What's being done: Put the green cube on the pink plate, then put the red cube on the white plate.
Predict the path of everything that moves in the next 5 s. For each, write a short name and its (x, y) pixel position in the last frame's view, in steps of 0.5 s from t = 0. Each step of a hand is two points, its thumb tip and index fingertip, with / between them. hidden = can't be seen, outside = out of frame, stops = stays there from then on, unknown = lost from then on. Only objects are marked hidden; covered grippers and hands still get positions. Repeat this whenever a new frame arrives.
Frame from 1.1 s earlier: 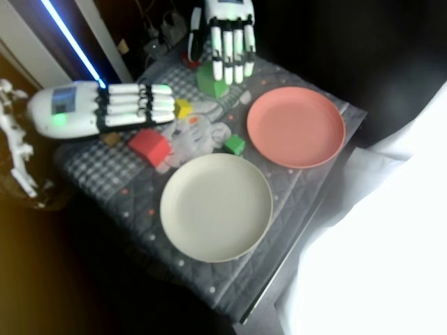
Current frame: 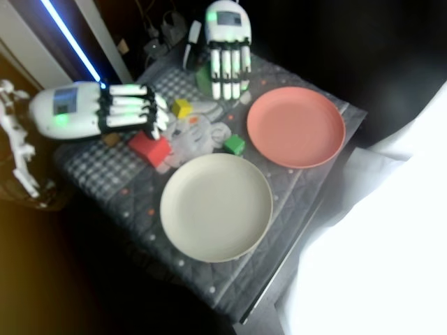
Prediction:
large green cube: (212, 80) (239, 77) (265, 75) (289, 89) (287, 114) (279, 128) stops
large red cube: (150, 147) (150, 147) (150, 147) (150, 147) (150, 147) (150, 147) (150, 147) (150, 147) (149, 144) (162, 147) (190, 173)
left robot hand: (140, 102)/(166, 106) (140, 102)/(168, 106) (141, 102)/(169, 106) (142, 103)/(170, 106) (143, 103)/(171, 106) (145, 104)/(175, 107) (151, 116)/(186, 117) (145, 127)/(182, 135) (142, 126)/(172, 136) (155, 128)/(188, 134) (182, 154)/(214, 159)
right robot hand: (185, 68)/(217, 98) (215, 69)/(249, 94) (244, 70)/(281, 90) (270, 88)/(308, 105) (266, 101)/(316, 119) (247, 89)/(316, 102) (215, 45)/(280, 37) (214, 38)/(274, 20) (220, 37)/(273, 22) (221, 34)/(275, 14) (218, 30)/(272, 10)

